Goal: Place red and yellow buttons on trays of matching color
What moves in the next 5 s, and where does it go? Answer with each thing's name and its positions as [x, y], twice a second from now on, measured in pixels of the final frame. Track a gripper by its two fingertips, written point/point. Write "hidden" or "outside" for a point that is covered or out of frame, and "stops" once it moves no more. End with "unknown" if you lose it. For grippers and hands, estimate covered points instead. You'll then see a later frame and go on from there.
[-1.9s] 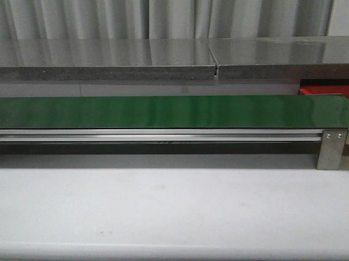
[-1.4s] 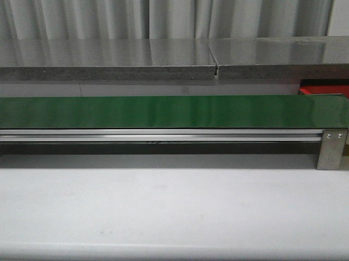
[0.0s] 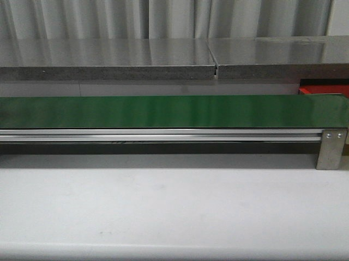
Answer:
red push button: hidden hidden hidden [1, 91] [9, 90] [16, 90] [26, 90] [38, 90] [47, 90] [58, 90] [70, 90]
robot's left gripper: outside outside outside outside/[0, 36] outside outside outside outside outside outside outside

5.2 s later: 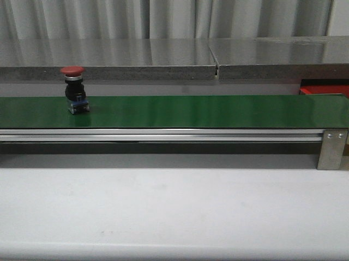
red push button: [75, 90] [85, 90] [95, 90] [106, 90] [119, 90] [129, 90] [140, 90] [152, 90] [163, 90] [172, 90] [184, 90]
yellow push button: hidden hidden hidden hidden hidden hidden hidden [1, 92] [5, 90] [12, 90] [22, 90]

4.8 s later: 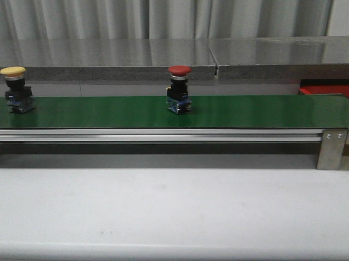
red push button: [179, 90] [191, 89] [202, 89] [214, 89] [230, 89] [239, 89] hidden hidden hidden hidden hidden
yellow push button: [18, 90] [29, 90] [40, 90] [52, 90] [64, 90] [75, 90] [87, 89] [98, 89] [109, 89] [119, 89] [130, 89]
robot's right gripper: outside outside [338, 33]/outside [231, 69]/[260, 63] [214, 82]/[239, 76] [251, 57]/[268, 54] outside outside outside outside outside

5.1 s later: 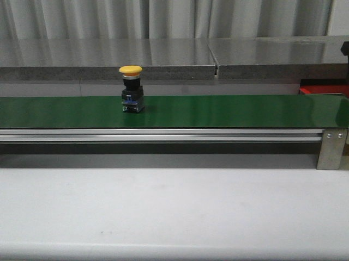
yellow push button: [132, 89] [143, 89] [156, 89] [169, 89] [181, 89] [194, 89] [208, 77] [224, 58] [303, 14] hidden hidden
robot's right gripper: outside outside [341, 5]/outside [254, 57]/[285, 52] [199, 79]/[228, 73] [183, 82]/[210, 76] [184, 83]/[209, 77] [203, 70]/[219, 66] outside outside outside

